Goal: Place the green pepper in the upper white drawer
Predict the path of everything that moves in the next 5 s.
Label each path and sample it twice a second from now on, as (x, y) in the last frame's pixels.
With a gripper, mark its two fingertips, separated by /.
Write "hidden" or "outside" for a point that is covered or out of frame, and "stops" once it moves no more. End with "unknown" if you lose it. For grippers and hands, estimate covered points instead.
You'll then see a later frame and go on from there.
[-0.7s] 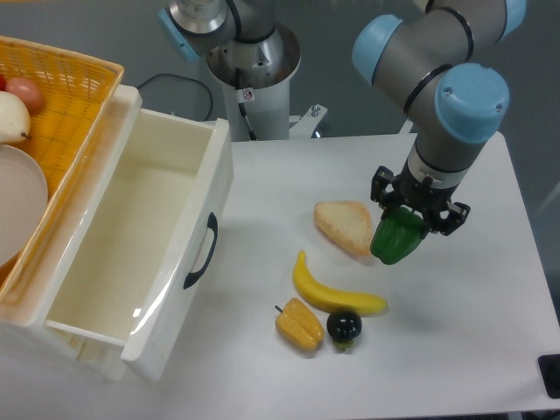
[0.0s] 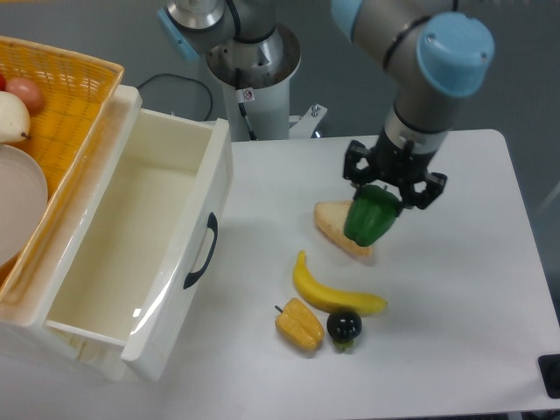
green bell pepper: (372, 214) (316, 208) (260, 201) (204, 194) (168, 199) (150, 200) (141, 200) (139, 204) (138, 208) (138, 214) (140, 223)
gripper: (386, 208)/(367, 201) (328, 197)/(308, 190) (274, 186)/(254, 176) (221, 196)/(202, 184) (185, 205)/(168, 191) (169, 205)/(153, 191) (156, 204)/(138, 190) (154, 209)/(136, 194) (154, 212)/(135, 198) (158, 219)/(134, 200) (157, 224)/(128, 200)

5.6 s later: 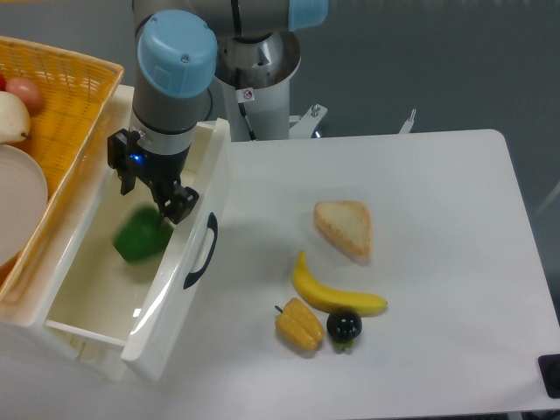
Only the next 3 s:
green bell pepper: (143, 234) (143, 246) (139, 250) stops
gripper: (160, 228)/(124, 199) (161, 229)/(124, 198) (180, 236)/(132, 199) (258, 241)/(202, 212) (340, 248)/(284, 229) (413, 265)/(361, 246) (432, 266)/(393, 234)

